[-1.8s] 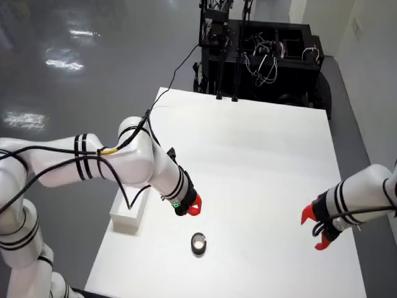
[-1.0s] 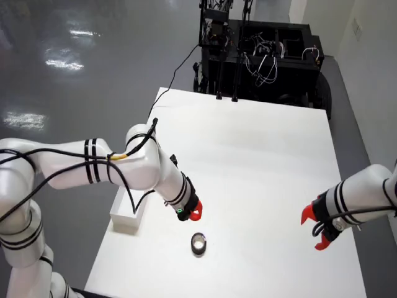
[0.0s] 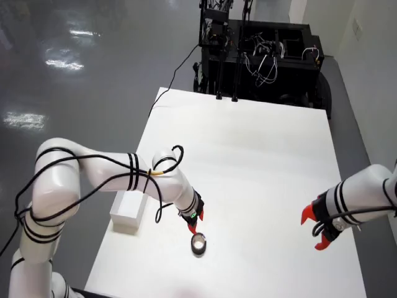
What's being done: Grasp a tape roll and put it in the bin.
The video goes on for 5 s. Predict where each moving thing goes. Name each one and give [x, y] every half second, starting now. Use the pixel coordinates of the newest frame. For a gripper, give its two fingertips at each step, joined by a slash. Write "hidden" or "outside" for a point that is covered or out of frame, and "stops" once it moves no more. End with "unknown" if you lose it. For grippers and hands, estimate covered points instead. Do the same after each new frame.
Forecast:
black tape roll: [198, 243] [198, 243] [198, 243] [198, 243] [200, 241] [199, 238] [191, 230] [171, 206] [149, 193] [127, 180] [125, 185]
gripper: [205, 214]/[194, 232] [206, 215]/[198, 231] [209, 219]/[202, 236] [209, 224]/[202, 241] [205, 237]/[205, 238] [204, 236]/[204, 237] [198, 227]/[198, 228] [176, 200]/[176, 201] [150, 180]/[150, 180] [129, 173]/[129, 173] [125, 176]/[125, 177]

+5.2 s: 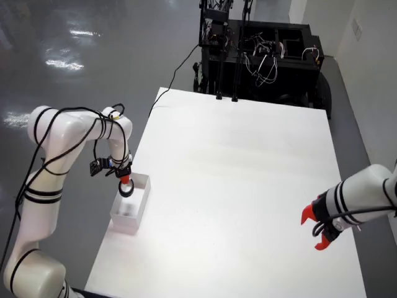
black tape roll: [126, 188] [130, 201] [130, 201] [130, 201] [130, 201] hidden hidden [130, 201] stops
gripper: [127, 180]/[127, 180] [131, 178]/[133, 196] [135, 190]/[135, 190] [149, 185]/[149, 185] [173, 203]/[173, 203] [194, 226]/[194, 226] [201, 255]/[201, 255] [196, 266]/[196, 266] [186, 258]/[186, 258] [191, 230]/[191, 230] [191, 205]/[191, 205]

